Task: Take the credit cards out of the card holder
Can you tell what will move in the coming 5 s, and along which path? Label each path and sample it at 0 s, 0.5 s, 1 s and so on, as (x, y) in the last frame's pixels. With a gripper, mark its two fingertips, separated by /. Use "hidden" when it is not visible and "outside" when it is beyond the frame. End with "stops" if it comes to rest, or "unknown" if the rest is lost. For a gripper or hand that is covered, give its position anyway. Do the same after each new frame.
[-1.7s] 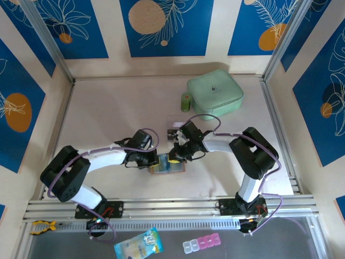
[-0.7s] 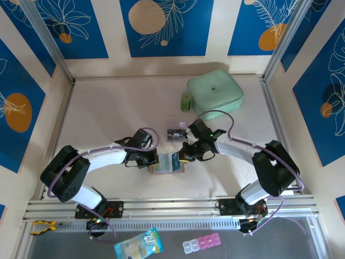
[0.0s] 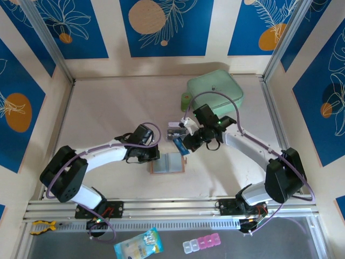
blue credit card: (181, 146) (181, 129) (179, 117) stops
robot's left gripper: (159, 156)/(159, 156) (158, 155)/(159, 154) (157, 156)/(158, 156) (157, 157)/(158, 156) (156, 157)/(157, 157) (155, 157)/(155, 157) (154, 158)/(155, 157) (152, 158)/(153, 158) (150, 160)/(150, 160) (152, 162)/(152, 162) (152, 163)/(152, 163)
robot's right gripper: (189, 140)/(189, 140) (189, 124)/(189, 124) (186, 111)/(186, 111) (187, 112)/(187, 112) (186, 112)/(187, 109) (182, 106)/(184, 102) (180, 111)/(181, 106) (181, 109)/(183, 105) (176, 126)/(178, 124) (174, 142)/(175, 141) (170, 149)/(173, 149)

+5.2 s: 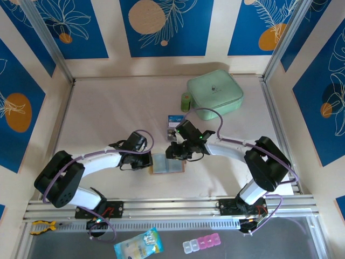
robot's left gripper: (152, 163)/(152, 163) (152, 163)/(152, 163) (152, 163)/(152, 163) (152, 163)/(152, 163) (152, 163)/(152, 163) (151, 161)/(154, 159) (156, 160)/(160, 158) (158, 160)/(162, 158) (160, 161)/(164, 159) (162, 159)/(165, 157) (168, 156)/(169, 155)
robot's right gripper: (170, 152)/(173, 152) (165, 154)/(168, 154) (161, 155)/(165, 156) (162, 157)/(166, 158) (165, 157)/(169, 158) (168, 157)/(171, 158) (168, 156)/(171, 158) (168, 156)/(171, 158) (168, 156)/(171, 158) (170, 152)/(173, 153) (179, 147)/(182, 149)

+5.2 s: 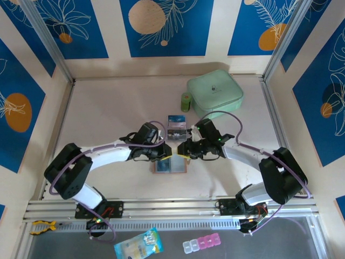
robot's left gripper: (172, 155)/(173, 154) (175, 157)/(180, 155) (174, 158)/(180, 156) (165, 156)/(168, 155) (156, 162)/(157, 161) (155, 164)/(155, 164) (157, 158)/(158, 158) (158, 160)/(158, 159) stops
robot's right gripper: (180, 149)/(183, 150) (183, 149)/(186, 151) (183, 150)/(187, 151) (178, 155)/(181, 156) (171, 157)/(173, 157) (173, 158)/(175, 159) (173, 157)/(176, 158) (170, 155)/(174, 156) (169, 156)/(172, 157) stops

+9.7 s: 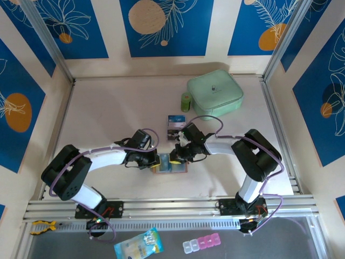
blue credit card: (166, 162) (170, 162) (176, 161) (175, 161) (174, 161) (174, 160) (178, 152) (178, 135) (179, 120) (179, 115) (177, 117)
robot's right gripper: (173, 157)/(173, 157) (177, 157)/(178, 157) (183, 154)/(183, 154) (179, 155)/(181, 155) (178, 154)/(179, 154) (179, 153)/(179, 153) (183, 146)/(183, 145) (191, 129)/(191, 129) (186, 114)/(186, 114) (187, 110)/(187, 110) (186, 113)/(186, 112)

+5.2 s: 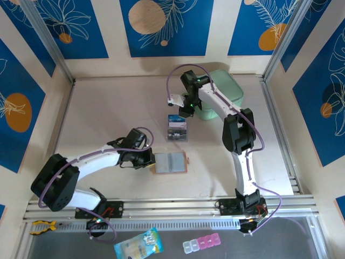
robot's right gripper: (186, 113)/(187, 111) (183, 109)/(184, 106) (181, 111)/(182, 107) (181, 108)/(183, 104) (174, 124)/(177, 121) (172, 144)/(174, 144) (167, 151)/(171, 152) (163, 158)/(167, 159) (162, 159)/(165, 159) (165, 158)/(169, 159) (168, 159)/(171, 160)

